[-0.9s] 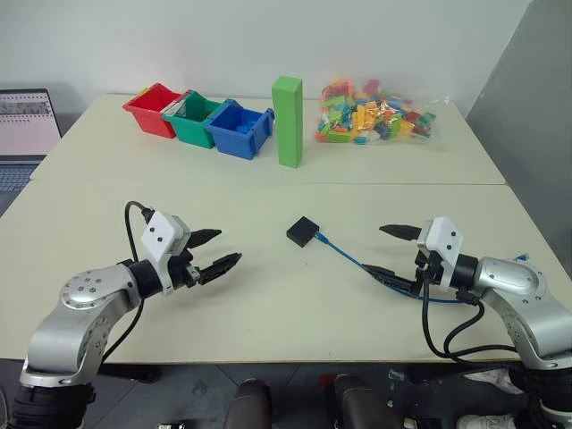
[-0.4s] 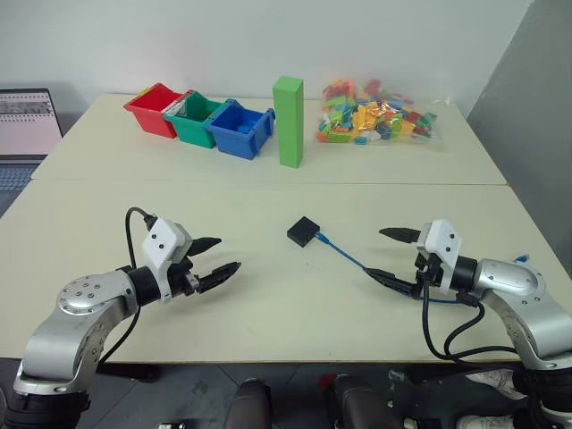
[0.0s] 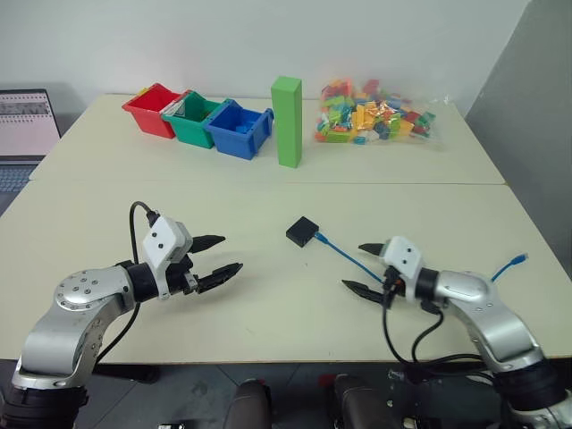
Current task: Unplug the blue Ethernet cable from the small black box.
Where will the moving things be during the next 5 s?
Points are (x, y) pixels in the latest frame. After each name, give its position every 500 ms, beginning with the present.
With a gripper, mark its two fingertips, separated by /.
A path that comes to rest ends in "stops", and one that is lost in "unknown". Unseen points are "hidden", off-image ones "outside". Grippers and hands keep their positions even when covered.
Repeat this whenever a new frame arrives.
small black box: (302, 231) (302, 231) (302, 231) (291, 229) (272, 247) (267, 247) (268, 250) (268, 259) (267, 265) stops
blue Ethernet cable: (420, 298) (420, 298) (420, 298) (415, 282) (404, 273) (401, 273) (400, 276) (400, 281) (399, 284) stops
left gripper: (225, 238)/(243, 264) (236, 244)/(251, 272) (239, 244)/(254, 271) (251, 237)/(263, 253) (272, 238)/(278, 248) (271, 241)/(274, 248) (272, 245)/(275, 251) (271, 253)/(274, 261) (270, 260)/(272, 268) stops
right gripper: (358, 247)/(341, 281) (336, 233)/(316, 257) (325, 232)/(316, 242) (312, 222)/(310, 230) (292, 230)/(293, 239) (289, 230)/(290, 239) (288, 235)/(290, 256) (289, 243)/(288, 258) (290, 249)/(285, 260) (288, 253)/(284, 257) (289, 257)/(287, 262)

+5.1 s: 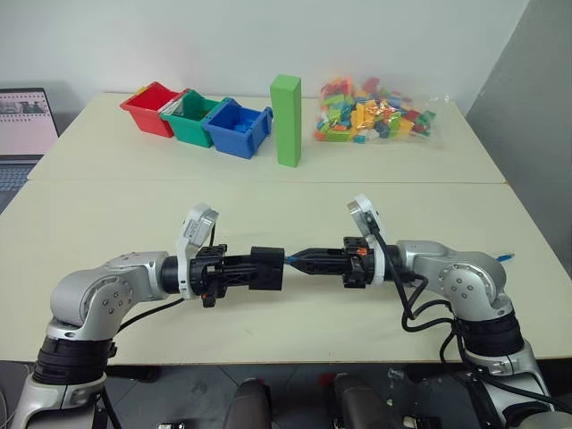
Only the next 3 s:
small black box: (266, 268) (248, 260) (244, 226) (213, 216) (189, 212) stops
blue Ethernet cable: (399, 286) (408, 282) (433, 282) stops
left gripper: (270, 263)/(272, 271) (251, 255)/(255, 262) (245, 222)/(251, 228) (210, 211)/(222, 216) (180, 208)/(199, 213) (163, 214)/(196, 225) (147, 210)/(179, 232)
right gripper: (290, 257)/(288, 263) (329, 228)/(327, 231) (359, 199)/(356, 203) (336, 199)/(327, 217) (312, 203)/(298, 234) (323, 208)/(310, 238) (362, 219)/(352, 248)

